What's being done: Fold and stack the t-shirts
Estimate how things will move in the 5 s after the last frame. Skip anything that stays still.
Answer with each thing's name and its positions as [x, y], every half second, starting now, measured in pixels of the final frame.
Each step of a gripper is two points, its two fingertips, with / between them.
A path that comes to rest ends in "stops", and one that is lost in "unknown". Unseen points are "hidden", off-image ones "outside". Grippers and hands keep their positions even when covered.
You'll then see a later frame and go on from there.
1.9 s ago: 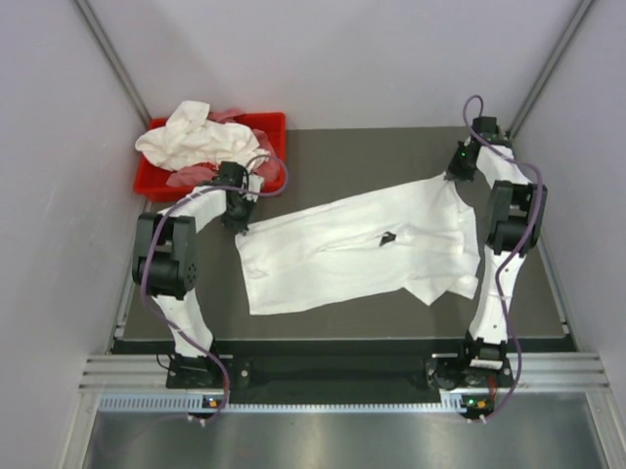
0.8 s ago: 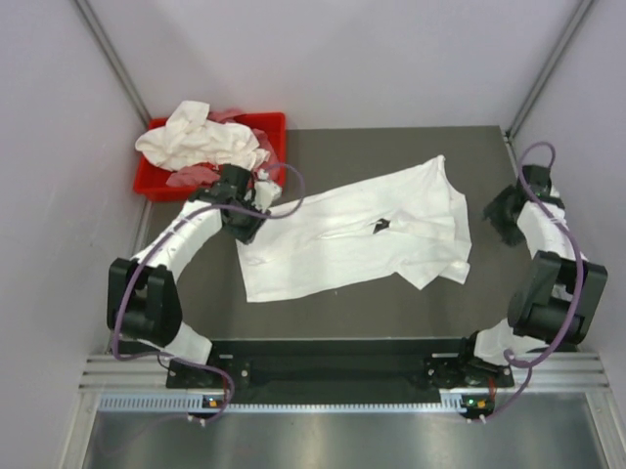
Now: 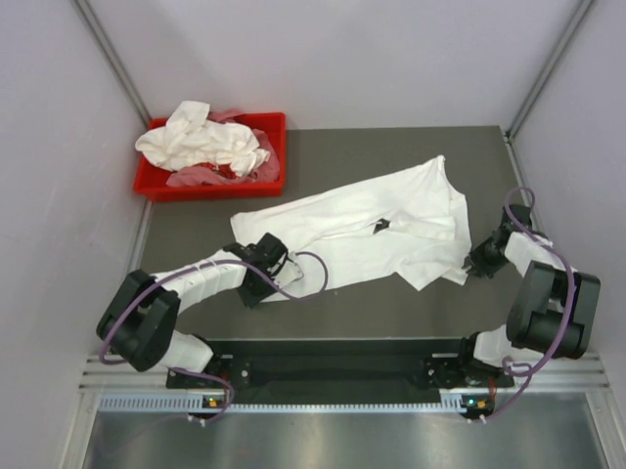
white t-shirt: [357, 233] [358, 231] [361, 217] [361, 210] [361, 209] [359, 209] [359, 209] [359, 209] [360, 216] [364, 221] [372, 228]
robot's left gripper: [249, 302]/[250, 304] [250, 295]/[250, 295] [247, 265]/[247, 265] [241, 252]/[241, 252] [240, 250]/[240, 250] [240, 245]/[240, 245] [243, 241]/[249, 245] [253, 257]/[256, 261] [261, 281]/[261, 281] [311, 300]/[311, 300] [344, 323]/[344, 323]
robot's right gripper: [466, 268]/[469, 272] [472, 249]/[473, 250] [466, 207]/[467, 207] [445, 163]/[446, 163] [430, 159]/[431, 159] [430, 156]/[435, 157] [459, 182]/[482, 190] [455, 210]/[469, 217] [459, 209]/[459, 210] [444, 175]/[444, 175] [440, 158]/[440, 158]

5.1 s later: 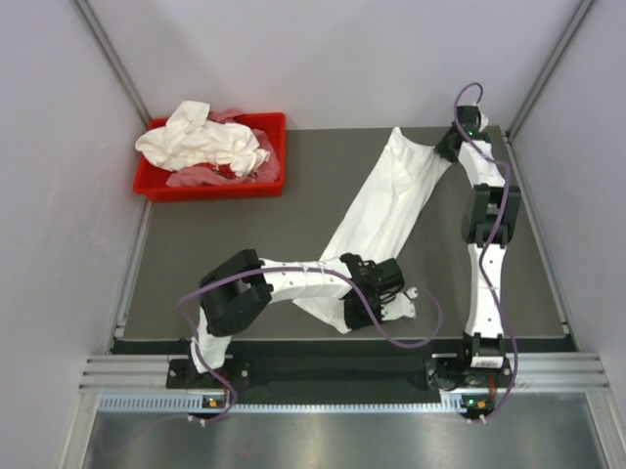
white t-shirt: [375, 230] [375, 230] [375, 230] [375, 227] [379, 221] [379, 221] [379, 221] [379, 221] [382, 224] [389, 233] [389, 233]
robot's left gripper: [356, 327]/[356, 331] [347, 292]/[350, 307] [305, 282]/[314, 290] [322, 311]/[322, 311] [361, 324]/[361, 324] [339, 312]/[342, 323] [289, 257]/[297, 266] [292, 258]/[299, 267] [289, 255]/[297, 264] [288, 254]/[295, 264] [283, 252]/[291, 261]
robot's right gripper: [437, 153]/[442, 156] [450, 147]/[466, 159] [449, 162]/[457, 170] [440, 159]/[440, 159] [422, 139]/[424, 144] [446, 147]/[465, 168] [399, 280]/[420, 291] [381, 310]/[382, 310] [395, 316]/[395, 317] [415, 312]/[424, 334] [418, 197]/[435, 209]

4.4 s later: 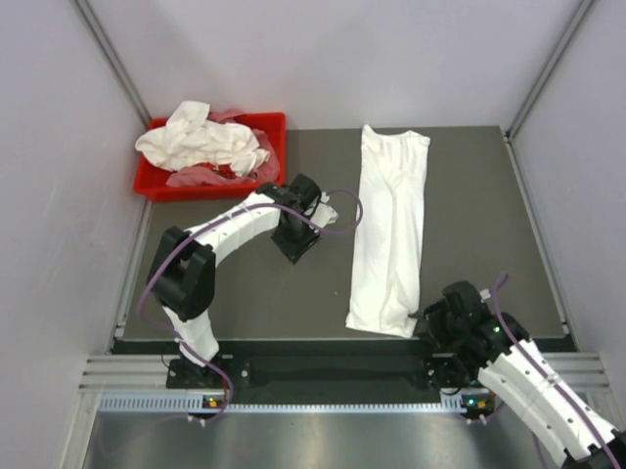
robot's left gripper: [288, 255]/[295, 264] [285, 252]/[292, 262] [277, 250]/[285, 260] [277, 253]/[284, 262] [277, 254]/[285, 263] [278, 255]/[285, 264] [278, 256]/[285, 265] [289, 261]/[294, 267] [347, 303]/[347, 314] [349, 325]/[346, 337] [357, 321]/[357, 322]
robot's right gripper: [414, 317]/[421, 333] [420, 210]/[438, 224] [395, 178]/[409, 186] [398, 178]/[404, 182] [394, 180]/[395, 180] [379, 184]/[384, 185] [364, 187]/[376, 189] [385, 195]/[397, 199] [414, 295]/[429, 301] [403, 326]/[416, 332] [406, 327]/[409, 328]

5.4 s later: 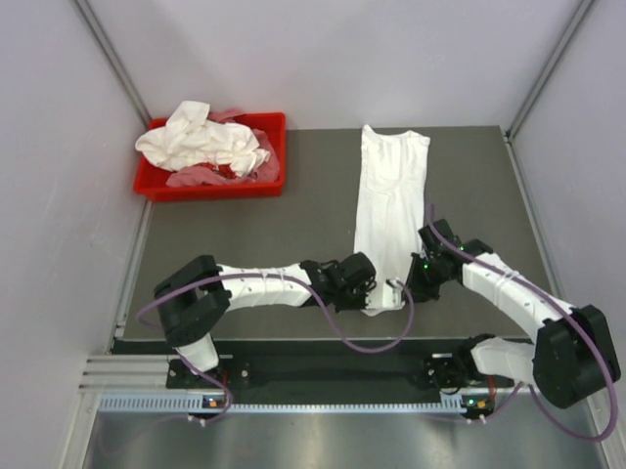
white t-shirt: [390, 222] [391, 208] [392, 200] [392, 198] [392, 197] [392, 194] [391, 191] [391, 190] [391, 190] [391, 190] [397, 189]
robot's left gripper: [355, 300]/[355, 300] [357, 243]/[357, 243] [361, 218]/[365, 226] [360, 221]/[367, 232] [368, 233]/[368, 233] [358, 207]/[358, 207] [356, 198]/[356, 198] [348, 183]/[359, 194] [362, 193]/[367, 198] [359, 195]/[364, 199] [357, 183]/[369, 192]
robot's right gripper: [402, 299]/[403, 300] [413, 257]/[415, 258] [413, 225]/[415, 226] [411, 224]/[412, 225] [411, 223]/[412, 224] [412, 210]/[413, 211] [410, 201]/[411, 202] [419, 181]/[435, 193] [419, 191]/[420, 191] [400, 197]/[400, 197] [412, 191]/[412, 192]

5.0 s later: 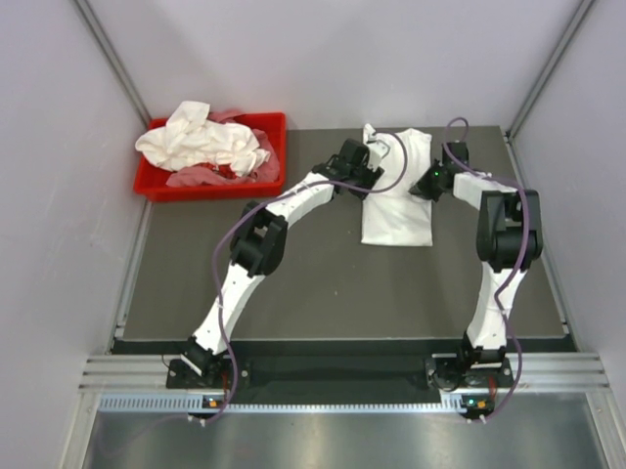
white t-shirt: [397, 189] [398, 189] [399, 189] [399, 189] [403, 195] [404, 219] [397, 231] [396, 228] [398, 222] stops
robot's left gripper: [358, 182]/[370, 191] [376, 219]/[381, 235] [371, 236]/[373, 250] [371, 240]/[371, 240] [369, 244]/[369, 244] [359, 279]/[359, 279] [356, 240]/[356, 240] [362, 196]/[362, 196] [368, 185]/[368, 185] [351, 176]/[364, 190] [355, 183]/[367, 194]
robot's right gripper: [412, 191]/[414, 192] [428, 193]/[445, 205] [423, 242]/[437, 251] [434, 245]/[435, 245] [440, 251]/[440, 251] [444, 289]/[445, 290] [439, 257]/[439, 257] [440, 211]/[440, 211] [442, 201]/[443, 201] [453, 189]/[471, 203] [436, 220]/[437, 220]

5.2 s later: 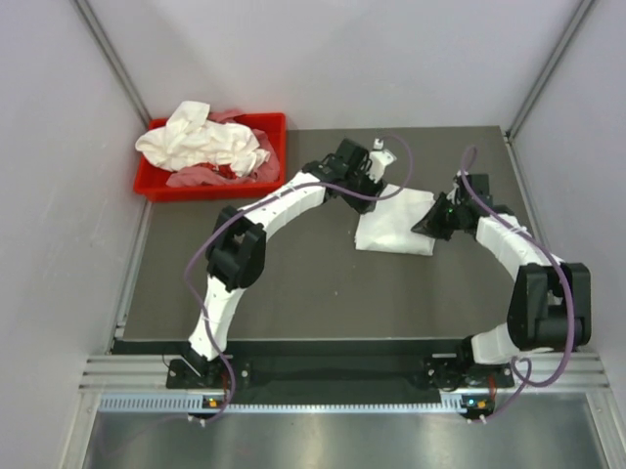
white t-shirt: [397, 220] [401, 225] [400, 225] [400, 225] [400, 225] [402, 224] [403, 223] [411, 215] [445, 186] [475, 164] [477, 162]
robot's left gripper: [364, 199]/[374, 210] [363, 222]/[373, 233] [361, 218]/[372, 230] [354, 230]/[367, 246] [352, 236]/[364, 251] [348, 228]/[365, 249] [324, 201]/[343, 222] [293, 194]/[315, 212] [275, 188]/[299, 207] [262, 184]/[287, 204] [260, 182]/[284, 202]
robot's right gripper: [415, 229]/[415, 229] [423, 250]/[423, 250] [446, 204]/[453, 211] [432, 214]/[436, 218] [437, 219]/[437, 220] [439, 222]/[445, 228] [435, 224]/[445, 233] [443, 211]/[444, 211] [472, 175]/[473, 175] [502, 157]/[503, 158] [504, 158]/[504, 158]

